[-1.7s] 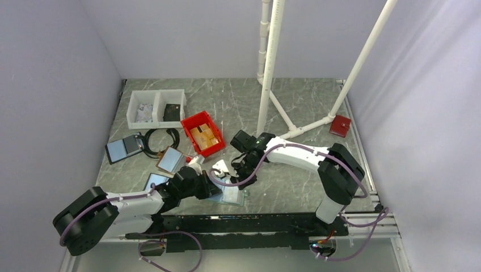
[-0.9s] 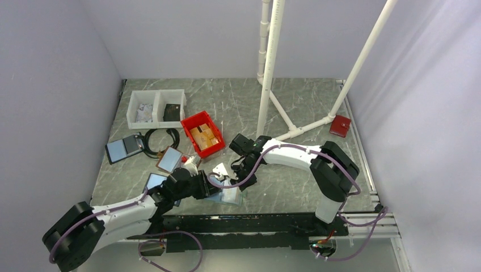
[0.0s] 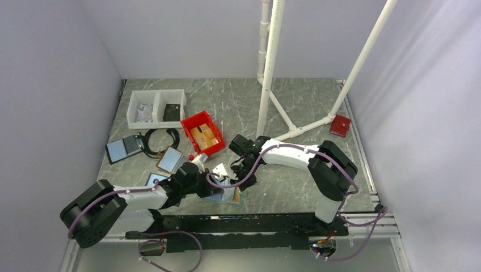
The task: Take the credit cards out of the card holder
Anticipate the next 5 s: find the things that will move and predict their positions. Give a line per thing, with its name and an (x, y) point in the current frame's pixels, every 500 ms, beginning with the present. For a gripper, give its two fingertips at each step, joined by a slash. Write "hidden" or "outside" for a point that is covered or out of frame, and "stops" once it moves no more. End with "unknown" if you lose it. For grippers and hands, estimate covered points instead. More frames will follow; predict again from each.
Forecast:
pale green card holder: (224, 192) (225, 191) (228, 191) (228, 190) (228, 189) (228, 189) (228, 186) (227, 176) (225, 165) (224, 161) (224, 160)
grey card with black stripe: hidden hidden (222, 188) (220, 186) (220, 185) (220, 185) (221, 183) (223, 174) (224, 165) (226, 162) (227, 162)
gold card: (234, 193) (235, 193) (236, 193) (236, 192) (236, 192) (236, 192) (237, 189) (236, 180) (235, 169) hidden hidden
left gripper: (224, 189)/(222, 192) (227, 186)/(225, 191) (226, 186)/(224, 192) (220, 183)/(223, 193) (219, 182)/(223, 192) (219, 185)/(223, 192) (221, 188)/(220, 191) (223, 180)/(222, 183) (224, 173)/(224, 176) stops
right gripper: (238, 189)/(242, 191) (238, 189)/(241, 191) (232, 187)/(235, 189) (229, 186)/(232, 189) (228, 185)/(232, 188) (228, 185)/(232, 187) (232, 179)/(236, 181) (241, 170)/(248, 172) (239, 164)/(242, 173) (235, 166)/(235, 177) (233, 168)/(232, 176)

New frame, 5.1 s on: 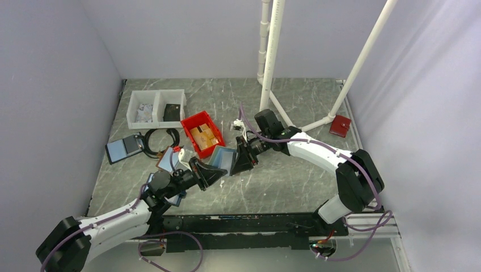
pale green card holder: (224, 160) (222, 159) (222, 160) (223, 163) (223, 165) (223, 167) (220, 171) (212, 181) (212, 190) (221, 192) (224, 192)
grey card with black stripe: (227, 162) (225, 161) (226, 162) (227, 166) (227, 168) (227, 170) stops
gold card: hidden hidden hidden hidden hidden hidden hidden (219, 178) (217, 182) (228, 183) (232, 185)
left gripper: (228, 171)/(227, 174) (225, 170)/(224, 173) (226, 170)/(225, 173) (224, 172)/(223, 175) (223, 172)/(222, 175) (221, 173)/(221, 176) (219, 175)/(219, 179) (214, 180)/(213, 183) (209, 186)/(208, 191) (220, 175)/(221, 183) (219, 177)/(221, 184)
right gripper: (233, 168)/(231, 175) (233, 170)/(232, 174) (233, 170)/(232, 174) (234, 173)/(233, 177) (234, 175)/(234, 178) (234, 177)/(233, 181) (233, 178)/(232, 182) (235, 180)/(234, 183) (236, 179)/(235, 183) (237, 174)/(237, 177) (237, 174)/(237, 178)

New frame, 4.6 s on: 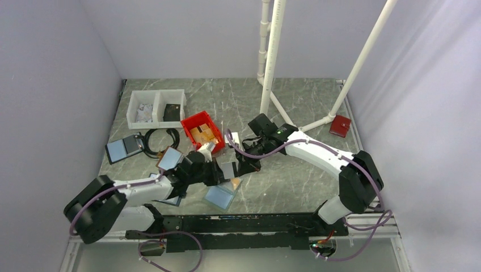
grey card with black stripe: (229, 170) (229, 173) (228, 177) (228, 179) (229, 179) (220, 169) (201, 151) hidden hidden hidden hidden
left gripper: (223, 172)/(225, 180) (218, 179)/(219, 186) (212, 185)/(214, 191) (214, 185)/(218, 192) (222, 181)/(226, 188) (219, 173)/(218, 176) (193, 150)/(192, 153) (171, 133)/(172, 134) (149, 116)/(152, 115) (141, 109)/(147, 107) (145, 101)/(156, 111)
right gripper: (238, 172)/(238, 176) (237, 175)/(237, 179) (236, 178)/(236, 181) (236, 180)/(236, 183) (236, 180)/(237, 185) (239, 180)/(243, 184) (244, 182)/(252, 182) (243, 185)/(250, 189) (242, 188)/(248, 195) stops

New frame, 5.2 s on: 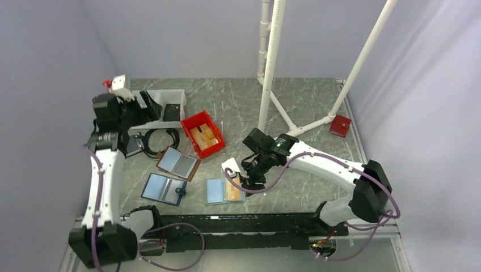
gold card: (233, 190) (233, 190) (233, 190) (233, 190) (233, 190) (233, 190) (232, 189) (230, 190) (225, 191) (223, 192) (217, 190)
left gripper: (147, 92)/(161, 115) (187, 140)/(201, 154) (211, 163)/(220, 175) (223, 179)/(228, 187) (224, 182)/(227, 188) (226, 184)/(229, 189) (227, 186)/(228, 190) (225, 188)/(225, 191) (219, 191)/(219, 194) (217, 193)/(217, 196) (212, 188)/(211, 191)
right gripper: (241, 187)/(247, 195) (241, 183)/(247, 191) (236, 178)/(241, 185) (234, 179)/(240, 186) (236, 185)/(240, 189) stops

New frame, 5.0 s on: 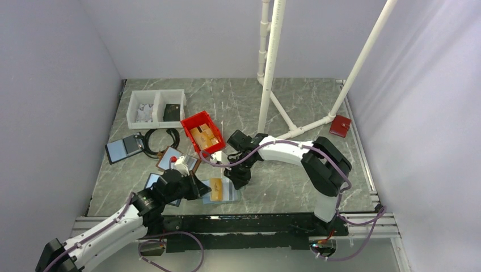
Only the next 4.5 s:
gold card: (216, 189) (216, 188) (220, 185) (225, 183) (230, 184) (231, 186) (233, 186) (234, 186) (236, 187) (229, 182)
left gripper: (211, 188)/(210, 191) (211, 186)/(210, 189) (216, 184)/(215, 187) (221, 182)/(220, 185) (225, 182)/(225, 185) (227, 183)/(226, 186) (229, 183)/(228, 186) (227, 182)/(230, 188) (230, 185)/(233, 190) (227, 182)/(227, 185)
right gripper: (234, 186)/(238, 189) (234, 184)/(238, 186) (238, 183)/(241, 185) (239, 181)/(242, 184) (237, 178)/(241, 183) (237, 175)/(241, 180) (237, 181)/(240, 185) (237, 183)/(240, 185) (238, 183)/(241, 186) (241, 179)/(244, 181)

